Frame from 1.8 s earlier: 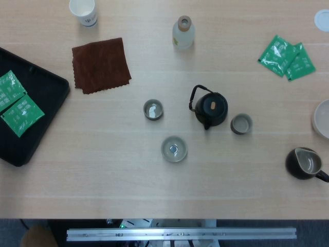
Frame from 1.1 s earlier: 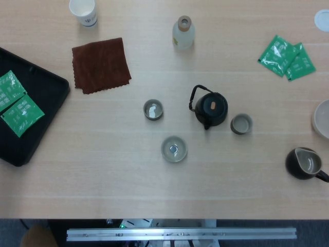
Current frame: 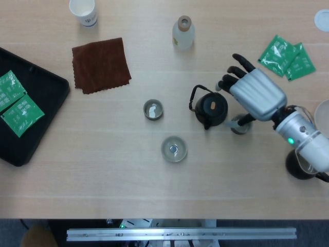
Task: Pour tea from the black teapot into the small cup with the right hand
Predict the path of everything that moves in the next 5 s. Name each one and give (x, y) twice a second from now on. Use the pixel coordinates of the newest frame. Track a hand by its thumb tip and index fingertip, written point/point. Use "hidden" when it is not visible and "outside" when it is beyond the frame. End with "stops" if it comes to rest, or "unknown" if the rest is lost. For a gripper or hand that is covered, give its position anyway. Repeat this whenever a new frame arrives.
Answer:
black teapot: (211, 109) (211, 109) (211, 109) (215, 106) (228, 101) (237, 97) (238, 97) (238, 97) (239, 97) (241, 98) (242, 98)
right robot hand: (226, 123)/(217, 90) (206, 120)/(197, 89) (196, 118)/(184, 82) (198, 109)/(189, 73) (214, 98)/(210, 61) (228, 99)/(225, 62) (221, 102)/(218, 68) (209, 104)/(209, 75) (213, 106)/(215, 81) (221, 106)/(225, 82) (234, 108)/(240, 86)

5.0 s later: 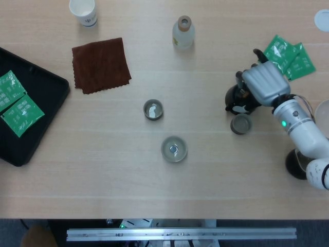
black teapot: (242, 98) (242, 98) (242, 98) (242, 98) (242, 98) (240, 96) (235, 90) (231, 84) (231, 81) (231, 80) (230, 78)
right robot hand: (234, 108)/(240, 86) (230, 110)/(238, 92) (240, 113)/(245, 94) (250, 116)/(253, 93) (257, 121)/(251, 92) (254, 114)/(243, 87) (244, 103)/(229, 76) (237, 94)/(223, 65) (238, 88)/(229, 65) (235, 80)/(228, 62) (231, 75)/(224, 60)

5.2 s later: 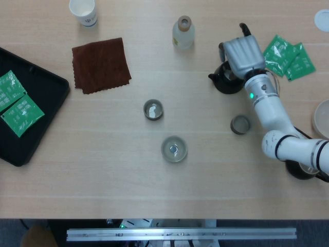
right robot hand: (229, 75)/(223, 60) (228, 73)/(226, 54) (228, 73)/(226, 56) (227, 76)/(227, 58) (227, 81)/(227, 60) (226, 81)/(227, 59) (224, 80)/(228, 60) (208, 75)/(229, 60) (216, 62)/(229, 60) (221, 59)/(228, 60) (221, 60)/(225, 61)

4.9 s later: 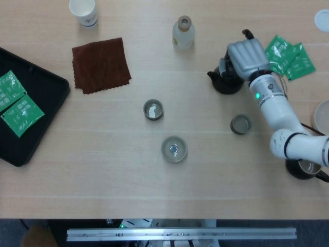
black teapot: (227, 77) (224, 82) (236, 92) (251, 103) (263, 105) (270, 104) (267, 101) (266, 100) (267, 99) (267, 97) (268, 95)
right robot hand: (222, 59)/(226, 60) (218, 65)/(222, 65) (231, 77)/(235, 76) (246, 90)/(249, 88) (259, 97)/(261, 95) (263, 101)/(265, 98) (255, 105)/(257, 100) (250, 112)/(252, 105) (249, 113)/(250, 107) stops

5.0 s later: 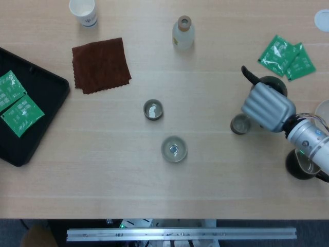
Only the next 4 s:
black teapot: (268, 95) (264, 99) (261, 95) (253, 90) (233, 83) (224, 81) (225, 81) stops
right robot hand: (248, 114)/(249, 108) (247, 114)/(248, 108) (248, 102)/(251, 97) (244, 91)/(248, 85) (230, 80)/(235, 73) (222, 75)/(227, 67) (220, 77)/(225, 69) (221, 77)/(221, 62) (232, 69)/(224, 45)

